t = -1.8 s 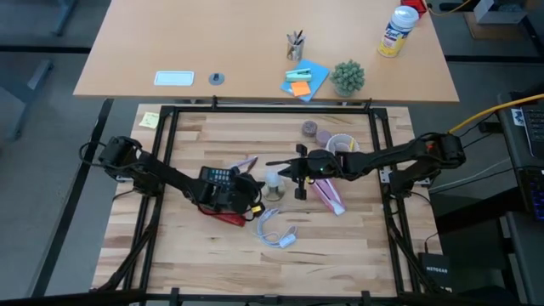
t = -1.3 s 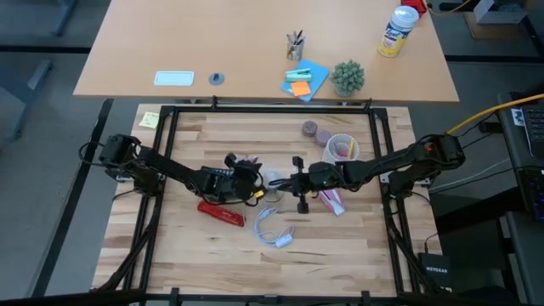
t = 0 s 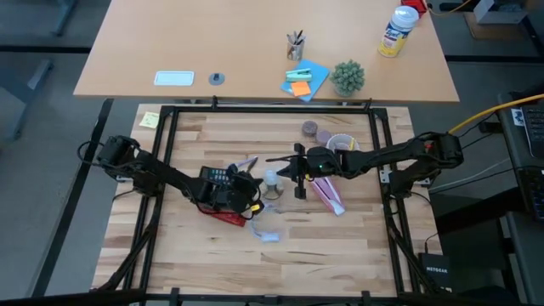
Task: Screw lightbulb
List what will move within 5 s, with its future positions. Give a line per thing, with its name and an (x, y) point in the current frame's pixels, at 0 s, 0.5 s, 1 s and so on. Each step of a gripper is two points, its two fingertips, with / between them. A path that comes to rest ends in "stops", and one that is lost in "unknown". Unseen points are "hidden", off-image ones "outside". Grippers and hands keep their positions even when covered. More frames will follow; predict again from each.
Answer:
white coiled cable with adapter: (265, 224) (260, 215) (260, 213) stops
robot's left gripper: (264, 178)/(264, 178) (263, 167)/(263, 167) (261, 160)/(261, 160) (269, 188)/(269, 188) (269, 179)/(269, 179) (267, 175)/(267, 175) (265, 162)/(265, 162) (269, 162)/(269, 162) (271, 170)/(271, 170) (270, 187)/(270, 187) (268, 162)/(268, 162)
robot's right gripper: (276, 177)/(276, 176) (276, 186)/(276, 186) (280, 182)/(280, 182) (281, 160)/(281, 160) (280, 171)/(280, 171) (281, 170)/(281, 169) (284, 178)/(284, 178) (283, 183)/(283, 183) (282, 175)/(283, 174) (284, 163)/(284, 163) (281, 181)/(281, 181)

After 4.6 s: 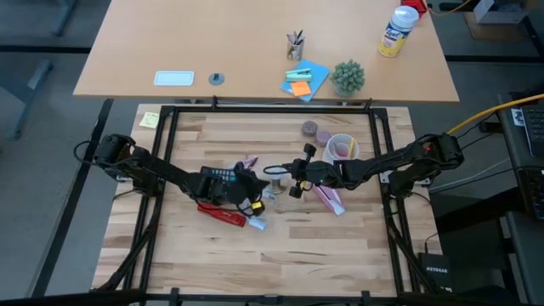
white light bulb: (275, 173) (275, 173) (274, 172) (272, 172) (273, 171) (273, 169) (271, 165) (270, 162) (272, 163) (275, 168) (276, 171)
round metal bulb socket: (275, 184) (275, 183) (274, 183) (273, 183) (273, 181) (273, 179) (272, 176) (271, 173) (272, 175) (275, 178) (276, 182)
robot's left gripper: (270, 184)/(270, 184) (267, 160)/(267, 160) (268, 167)/(268, 167) (270, 185)/(270, 185) (265, 160)/(265, 160) (266, 166)/(266, 166) (266, 178)/(266, 178) (257, 147)/(257, 147) (266, 156)/(266, 156) (268, 174)/(268, 174) (266, 173)/(266, 173)
robot's right gripper: (283, 164)/(283, 164) (281, 184)/(281, 184) (281, 173)/(281, 173) (282, 162)/(282, 162) (278, 182)/(278, 181) (278, 174)/(278, 174) (279, 164)/(279, 164) (277, 174)/(277, 173) (278, 164)/(278, 163) (280, 158)/(280, 158) (281, 157)/(281, 157)

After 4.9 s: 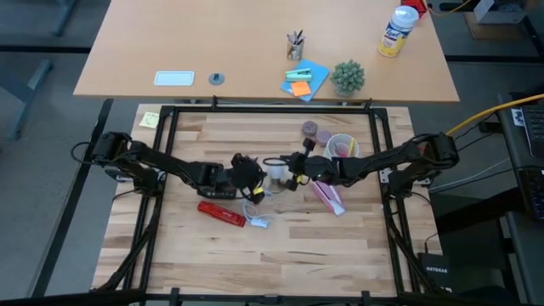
robot's left gripper: (267, 176)/(267, 176) (265, 160)/(265, 160) (268, 168)/(268, 168) (268, 180)/(268, 180) (266, 153)/(266, 153) (266, 149)/(266, 149) (268, 154)/(268, 154) (268, 163)/(268, 163) (270, 176)/(270, 176) (273, 152)/(273, 152) (269, 153)/(269, 153)
robot's right gripper: (280, 157)/(280, 157) (278, 177)/(278, 177) (281, 172)/(281, 172) (284, 160)/(284, 160) (282, 172)/(282, 172) (283, 174)/(283, 174) (283, 174)/(283, 174) (282, 169)/(282, 169) (284, 158)/(285, 158) (282, 169)/(283, 169) (278, 170)/(278, 170)

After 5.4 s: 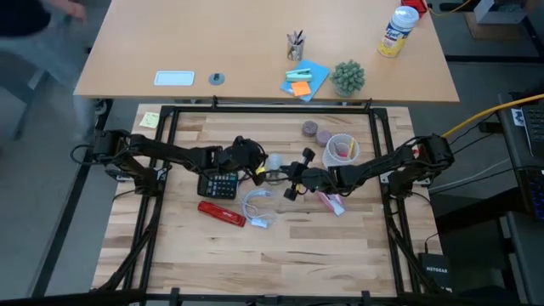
robot's left gripper: (269, 161)/(269, 161) (270, 174)/(270, 174) (274, 168)/(274, 168) (275, 150)/(275, 150) (267, 144)/(267, 144) (264, 148)/(264, 148) (264, 154)/(264, 154) (265, 159)/(265, 159) (265, 164)/(265, 164) (265, 150)/(265, 150) (269, 159)/(269, 159)
robot's right gripper: (280, 165)/(280, 165) (283, 155)/(283, 155) (284, 154)/(284, 154) (284, 167)/(284, 166) (281, 180)/(281, 180) (280, 173)/(280, 173) (277, 171)/(277, 170) (280, 165)/(280, 165) (284, 162)/(284, 161) (280, 170)/(281, 170) (280, 161)/(281, 161)

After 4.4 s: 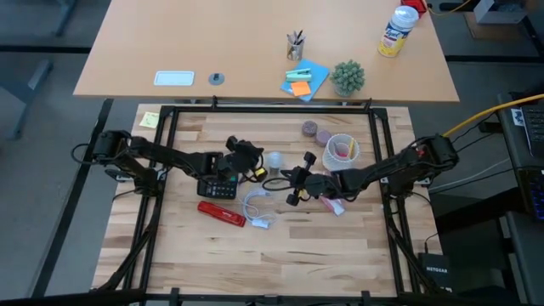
robot's left gripper: (263, 150)/(263, 150) (269, 158)/(269, 158) (273, 167)/(273, 167) (269, 158)/(269, 158) (266, 141)/(266, 141) (268, 149)/(268, 149) (268, 157)/(268, 157) (271, 169)/(271, 169) (270, 167)/(270, 167) (261, 171)/(262, 173) (270, 167)/(274, 174)
robot's right gripper: (281, 170)/(281, 170) (280, 162)/(280, 162) (284, 156)/(284, 156) (284, 159)/(284, 159) (278, 163)/(279, 163) (279, 155)/(279, 155) stops

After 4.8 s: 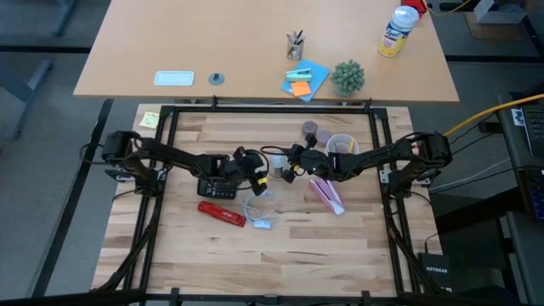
white light bulb: (278, 161) (278, 162) (278, 163) (279, 168) (295, 181) (304, 188) stops
robot's left gripper: (263, 165)/(266, 171) (272, 167)/(276, 173) (272, 165)/(276, 171) (273, 171)/(276, 177) (274, 180)/(277, 187) (273, 186)/(276, 193) (272, 167)/(276, 175) (247, 141)/(250, 149) (232, 140)/(235, 150) (209, 149)/(211, 158) (212, 164)/(214, 171)
robot's right gripper: (282, 149)/(282, 149) (281, 152)/(282, 152) (278, 160)/(278, 160) (275, 169)/(275, 169) (274, 186)/(274, 186) (275, 181)/(275, 181) (281, 168)/(281, 167) (308, 153)/(308, 152) (314, 146)/(314, 146) (340, 146)/(340, 146) (331, 166)/(331, 166)

